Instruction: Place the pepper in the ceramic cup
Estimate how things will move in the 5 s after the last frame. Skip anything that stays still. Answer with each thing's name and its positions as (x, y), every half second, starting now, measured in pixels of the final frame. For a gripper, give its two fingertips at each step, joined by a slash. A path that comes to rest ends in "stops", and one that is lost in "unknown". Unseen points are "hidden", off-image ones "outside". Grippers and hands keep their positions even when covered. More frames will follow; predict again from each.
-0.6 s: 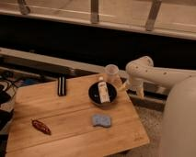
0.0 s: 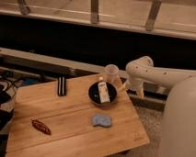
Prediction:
robot's right gripper: (121, 91)/(140, 96) (121, 91)/(140, 96) (121, 91)/(140, 96) (121, 91)/(140, 96) (121, 91)/(140, 96) (120, 92)/(140, 97) (120, 93)/(140, 98) (120, 94)/(139, 99) (121, 94)/(140, 99) (123, 91)/(142, 96) (110, 98)/(131, 99)

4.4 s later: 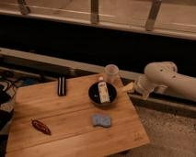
robot's right gripper: (123, 91)/(143, 96) (115, 96)/(135, 99) (106, 100)/(127, 102) (100, 102)/(121, 102) (93, 104)/(115, 102) (93, 104)/(115, 101) (93, 104)/(114, 101) (92, 106)/(113, 101) (90, 106)/(110, 101) (72, 112)/(93, 102) (47, 118)/(70, 102)

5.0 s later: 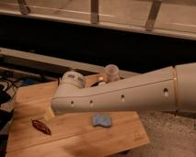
robot's right gripper: (47, 118)/(70, 102) (49, 116)/(70, 100) (40, 108)/(62, 94) (33, 109)/(55, 94) (35, 114)/(57, 100) (31, 115)/(52, 101) (30, 116)/(50, 103) (30, 118)/(50, 104) (30, 119)/(50, 106) (28, 122)/(47, 108) (27, 124)/(47, 110)

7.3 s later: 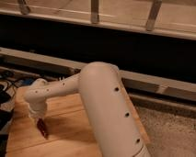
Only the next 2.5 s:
dark red pepper: (42, 128) (42, 128) (42, 128) (43, 129) (48, 128) (52, 126)
robot's right gripper: (31, 127)/(43, 117) (27, 130)/(45, 116) (27, 130)/(46, 116) (32, 127)/(43, 118) (37, 123)/(39, 121) (37, 121)/(40, 120)

